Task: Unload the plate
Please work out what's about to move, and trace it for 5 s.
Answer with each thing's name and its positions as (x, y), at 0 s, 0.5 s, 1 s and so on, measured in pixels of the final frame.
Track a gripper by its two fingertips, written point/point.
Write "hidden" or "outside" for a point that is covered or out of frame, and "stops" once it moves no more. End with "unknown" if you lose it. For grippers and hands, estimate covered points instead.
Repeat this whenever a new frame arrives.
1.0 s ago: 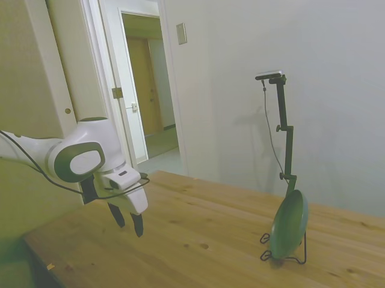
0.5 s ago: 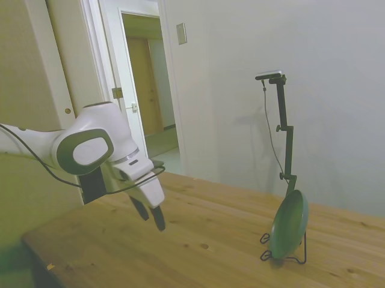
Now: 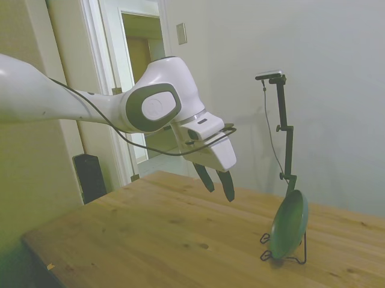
green plate: (289, 224) (289, 224) (289, 224) (289, 224) (289, 224) (289, 224) (289, 224) (289, 224) (289, 224) (288, 222) (268, 204)
gripper: (228, 201)/(211, 192) (256, 196)/(234, 190) (308, 192)/(278, 192) (326, 195)/(295, 196) (326, 203)/(294, 203) (325, 203)/(293, 203) (326, 205)/(293, 205) (324, 212)/(292, 210) (316, 212)/(301, 210) (311, 210)/(306, 209) (304, 192)/(304, 192)

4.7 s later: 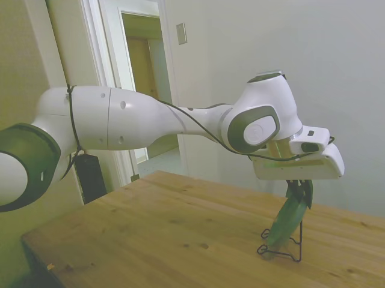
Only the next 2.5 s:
green plate: (287, 220) (255, 193) (226, 186) (215, 200) (214, 209) (214, 210)
gripper: (309, 206)/(308, 206) (287, 179)/(287, 179) (240, 178)/(240, 178) (233, 205)/(233, 205) (234, 214)/(234, 214) (237, 209)/(234, 207)

